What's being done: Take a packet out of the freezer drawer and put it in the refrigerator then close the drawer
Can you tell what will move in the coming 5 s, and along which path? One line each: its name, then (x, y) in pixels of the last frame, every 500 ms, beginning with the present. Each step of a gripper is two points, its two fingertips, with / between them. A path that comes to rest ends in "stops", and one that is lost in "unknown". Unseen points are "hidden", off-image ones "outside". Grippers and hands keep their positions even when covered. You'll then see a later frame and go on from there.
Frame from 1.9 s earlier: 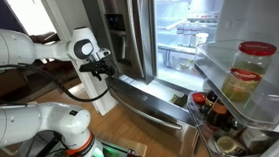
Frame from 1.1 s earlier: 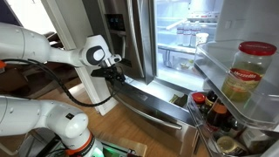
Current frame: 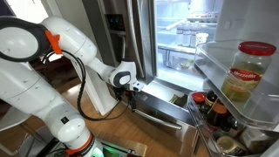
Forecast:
gripper: (134, 112)/(130, 104) (137, 116)/(136, 107) (138, 118)/(138, 108) (140, 118)/(141, 108) (139, 118)/(141, 108) (140, 119)/(141, 108) (138, 121)/(139, 110) (137, 123)/(138, 113) (137, 125)/(137, 115) (141, 108)/(137, 99) (141, 98)/(135, 91)

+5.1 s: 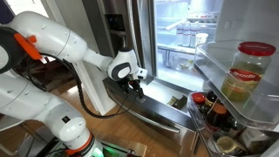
stainless steel freezer drawer: (149, 106) (149, 106) (149, 106) (149, 106) (148, 106) (148, 106) (147, 108) (146, 110) stops
yellow and dark snack packet: (173, 102) (173, 102) (173, 102) (173, 102) (172, 102) (172, 102) (170, 104) (169, 106) (168, 107) stops
gripper: (141, 98)/(135, 91) (145, 96)/(138, 89) (155, 96)/(147, 90) (161, 99)/(152, 94) (164, 103)/(155, 98) (164, 106)/(155, 100) (162, 109)/(153, 103) (161, 110)/(151, 105) (160, 112)/(151, 108) (162, 107)/(153, 102) (163, 106)/(154, 101)

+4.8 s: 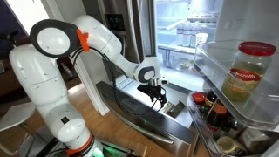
yellow and dark snack packet: (167, 108) (167, 108) (167, 108) (167, 108) (167, 108) (167, 108) (166, 105) (166, 102) (165, 100) (165, 98) (167, 91)
gripper: (162, 107)/(153, 102) (166, 104)/(156, 100) (171, 106)/(162, 104) (174, 112)/(165, 108) (173, 112)/(165, 109) (171, 111)/(168, 110) (168, 107)/(168, 107) (166, 102)/(166, 102) (166, 99)/(166, 98) (167, 96)/(166, 96) (168, 92)/(167, 91)

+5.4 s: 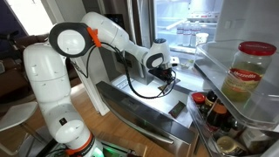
yellow and dark snack packet: (168, 85) (173, 75) (178, 66) (179, 69) (180, 72) (180, 75) stops
gripper: (169, 84)/(169, 84) (171, 72)/(171, 72) (176, 68)/(175, 67) (182, 71)/(178, 66) (184, 81)/(177, 74) (178, 92)/(169, 86) (179, 105)/(169, 100) (179, 107)/(168, 103) (175, 107)/(165, 103) (171, 108)/(161, 102) (162, 114)/(152, 107)

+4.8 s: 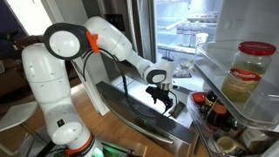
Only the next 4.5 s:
stainless steel freezer drawer: (145, 111) (145, 111) (145, 111) (145, 111) (148, 107) (150, 104) (153, 100) (155, 99) stops
gripper: (166, 110)/(156, 104) (158, 119)/(147, 111) (151, 125)/(141, 116) (151, 125)/(141, 118) (154, 121)/(144, 114) (157, 113)/(147, 107) (163, 103)/(153, 98) (164, 104)/(153, 100) (163, 105)/(151, 101) (156, 99)/(146, 93)

